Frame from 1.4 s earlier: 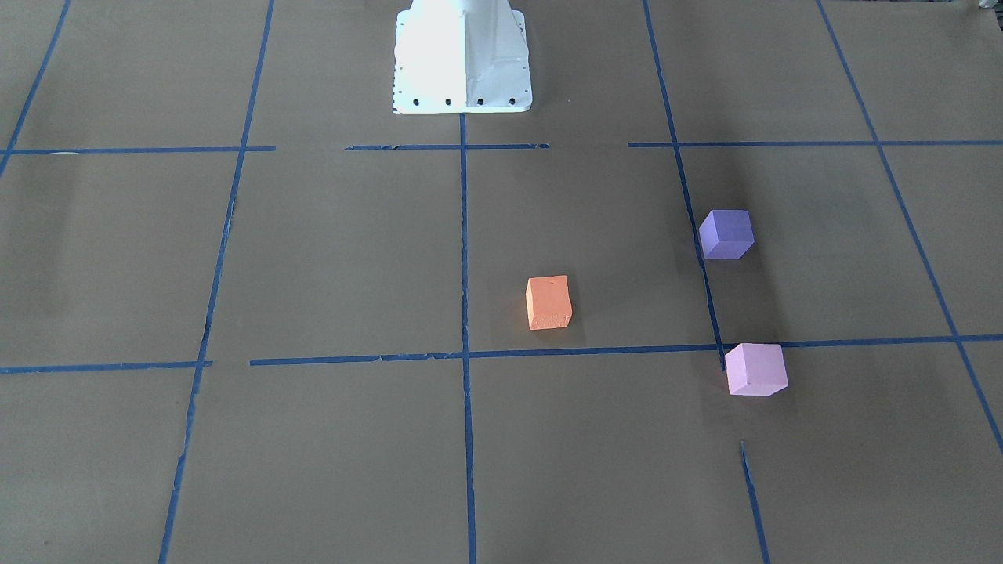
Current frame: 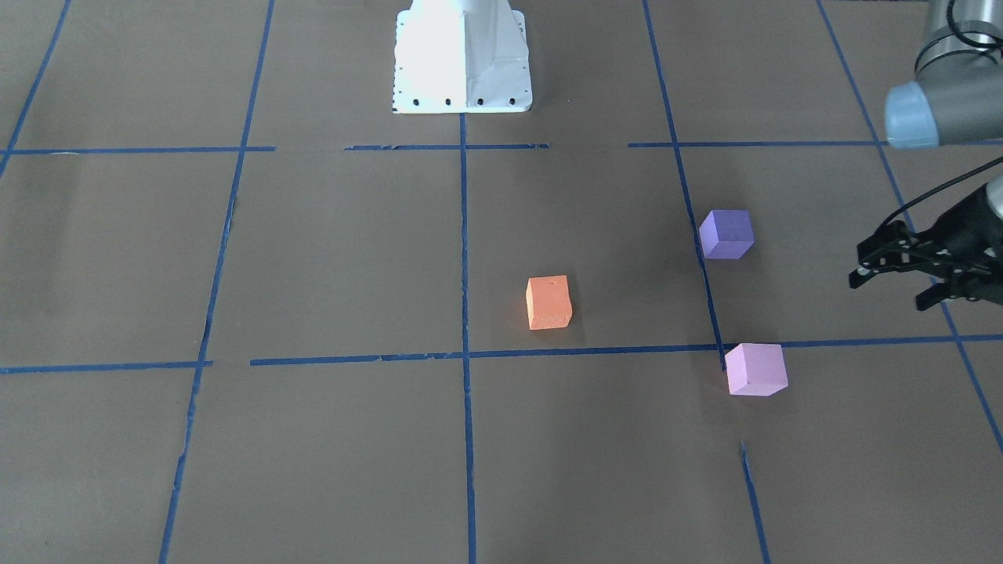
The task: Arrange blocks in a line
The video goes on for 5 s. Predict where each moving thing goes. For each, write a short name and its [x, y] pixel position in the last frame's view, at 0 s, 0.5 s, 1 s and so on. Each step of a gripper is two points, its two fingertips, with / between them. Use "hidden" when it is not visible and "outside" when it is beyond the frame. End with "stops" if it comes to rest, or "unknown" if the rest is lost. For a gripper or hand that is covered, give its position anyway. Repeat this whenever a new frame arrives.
orange block: [549, 302] [549, 302] [549, 302] [549, 302] [552, 302] [572, 299] [593, 297] [636, 298] [689, 300] [742, 302] [749, 301]
robot's left gripper: [918, 306]/[855, 284] [714, 305]/[655, 296] [619, 303]/[561, 305] [587, 311]/[531, 316] [579, 306]/[525, 311] [570, 305]/[530, 309] [584, 299]/[553, 300] [701, 315]/[669, 312] [760, 311]/[729, 308] [776, 307]/[725, 303] [799, 307]/[742, 302]

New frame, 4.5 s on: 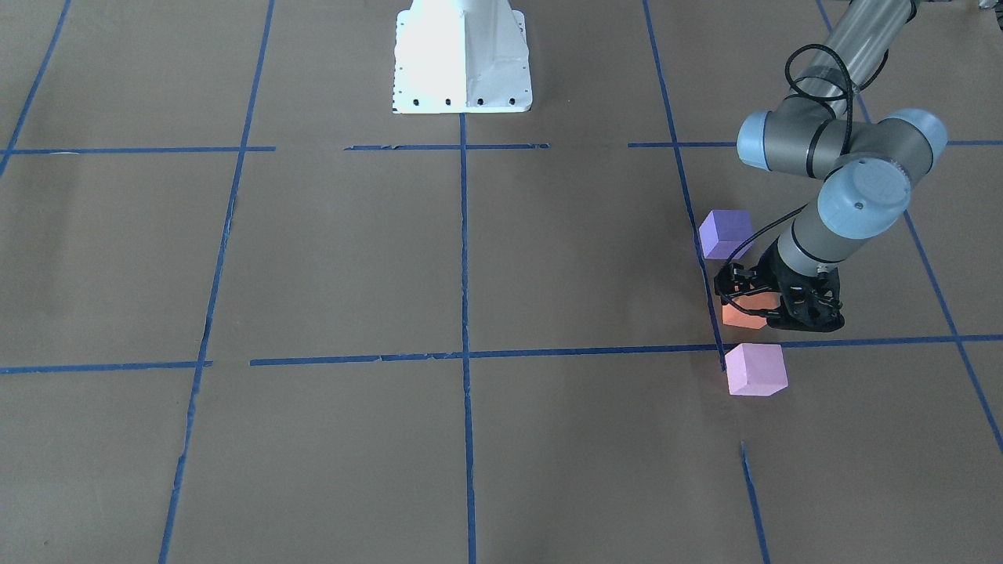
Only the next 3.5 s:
robot's left gripper: [776, 307]/[724, 303] [802, 307]/[745, 303] [991, 304]/[919, 294] outside outside stops

